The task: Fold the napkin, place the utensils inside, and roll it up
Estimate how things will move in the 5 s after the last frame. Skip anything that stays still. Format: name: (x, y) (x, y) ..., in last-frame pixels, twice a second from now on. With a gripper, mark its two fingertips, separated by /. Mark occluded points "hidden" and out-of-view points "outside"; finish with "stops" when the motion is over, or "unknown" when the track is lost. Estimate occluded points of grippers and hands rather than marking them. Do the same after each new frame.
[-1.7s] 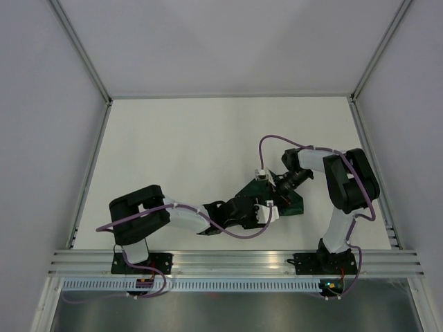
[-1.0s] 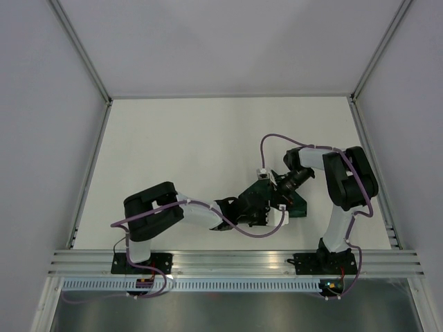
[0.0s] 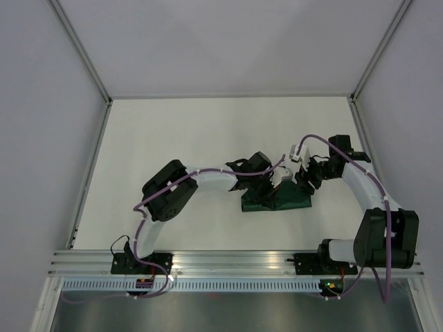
dark green napkin: (276, 196) (273, 196) (268, 197) (266, 197) (266, 195) (267, 195) (269, 196) stops
robot's left gripper: (272, 207)/(272, 207) (271, 207)/(271, 207) (268, 208)/(268, 208) (265, 208)/(268, 209) (253, 190)/(257, 191) (233, 175)/(239, 177) (253, 192)/(258, 202) (262, 202)/(264, 218) (265, 208)/(265, 209) stops
robot's right gripper: (294, 189)/(297, 176) (281, 210)/(283, 195) (273, 213)/(273, 197) (269, 208)/(269, 204) (266, 205)/(266, 202) (268, 203)/(267, 201) (270, 209)/(269, 207) (270, 210)/(269, 209) (270, 211)/(269, 209) (272, 208)/(271, 200) (292, 177)/(295, 167)

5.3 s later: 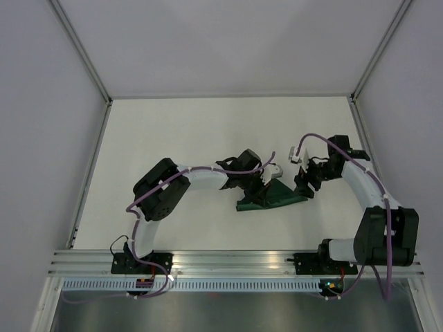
dark green napkin: (272, 197) (266, 198) (263, 200) (260, 202) (260, 203) (261, 203) (262, 203) stops
robot's left gripper: (265, 204)/(265, 204) (261, 204)/(261, 204) (258, 207)/(259, 208) (253, 206)/(255, 208) (247, 187)/(250, 189) (231, 180)/(235, 183) (245, 198)/(250, 205) (256, 205)/(259, 214) (257, 207)/(258, 208) stops
robot's right gripper: (292, 193)/(296, 178) (272, 206)/(272, 188) (267, 212)/(266, 198) (265, 208)/(265, 202) (264, 210)/(263, 205) (263, 208)/(263, 204) (263, 206)/(263, 203) (264, 208)/(264, 205) (264, 208)/(264, 206) (266, 209)/(265, 201) (270, 187)/(272, 176)

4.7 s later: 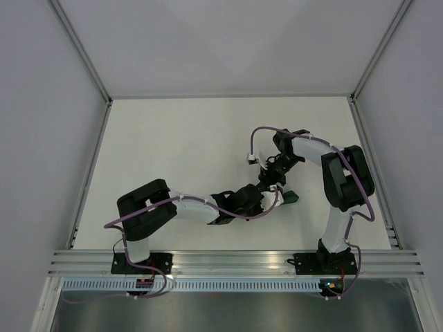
dark green napkin: (264, 201) (262, 200) (260, 197) (258, 202) (256, 207) (256, 208) (256, 206) (256, 203) stops
robot's left gripper: (259, 205)/(259, 207) (257, 203)/(258, 204) (258, 201)/(258, 201) (255, 207)/(255, 208) (254, 210)/(255, 210) (253, 210)/(254, 211) (247, 197)/(250, 199) (229, 184)/(234, 187) (242, 197)/(247, 204) (250, 199)/(254, 211) (250, 198)/(252, 205)
robot's right gripper: (266, 199)/(266, 189) (280, 181)/(283, 169) (282, 198)/(286, 181) (268, 209)/(269, 190) (262, 218)/(261, 201) (261, 211)/(260, 204) (261, 210)/(260, 205) (261, 207)/(260, 203) stops

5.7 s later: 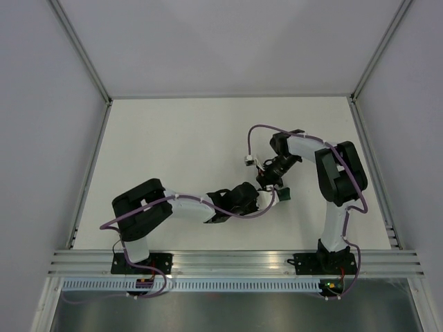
dark green napkin: (258, 198) (259, 196) (260, 194) (261, 197) (261, 202) (260, 206) (258, 201) (250, 193) (237, 179) (228, 167) (224, 162)
robot's left gripper: (253, 202)/(253, 202) (255, 200)/(255, 200) (256, 198)/(256, 198) (258, 198)/(258, 198) (257, 205)/(257, 205) (255, 206)/(256, 208) (250, 197)/(253, 198) (234, 163)/(238, 164) (216, 146)/(221, 147) (209, 166)/(214, 167) (210, 173)/(214, 172)
robot's right gripper: (264, 204)/(263, 193) (277, 179)/(281, 164) (283, 183)/(288, 166) (274, 204)/(275, 184) (264, 209)/(263, 188) (262, 209)/(261, 199) (259, 205)/(259, 199) (252, 199)/(252, 193) (236, 184)/(239, 179) (226, 170)/(231, 167) (222, 162)/(227, 161)

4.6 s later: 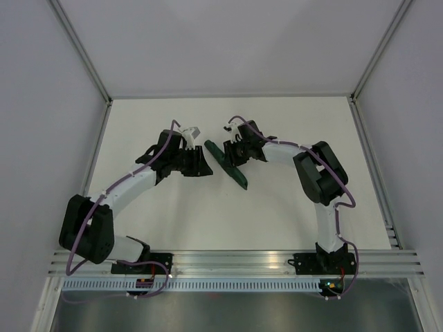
robot's left gripper: (206, 172)/(212, 172) (212, 170)/(216, 169) (214, 163)/(217, 162) (215, 161)/(217, 160) (216, 159)/(218, 158) (216, 159)/(218, 158) (217, 159)/(219, 158) (218, 156)/(220, 155) stops
robot's right gripper: (224, 166)/(229, 165) (222, 162)/(227, 161) (220, 162)/(227, 160) (221, 161)/(228, 159) (223, 160)/(231, 159) stops

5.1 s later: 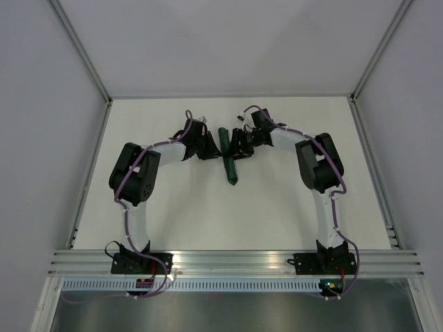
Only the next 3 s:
robot's left gripper: (219, 156)/(221, 155) (219, 155)/(221, 154) (219, 155)/(221, 154) (219, 155)/(221, 154) (218, 156)/(220, 155) (204, 145)/(208, 144) (191, 150)/(196, 150)
robot's right gripper: (225, 157)/(232, 158) (227, 157)/(233, 158) (227, 153)/(234, 154) (229, 153)/(236, 154) (231, 150)/(238, 151) (252, 136)/(260, 136) (304, 127)/(318, 124)

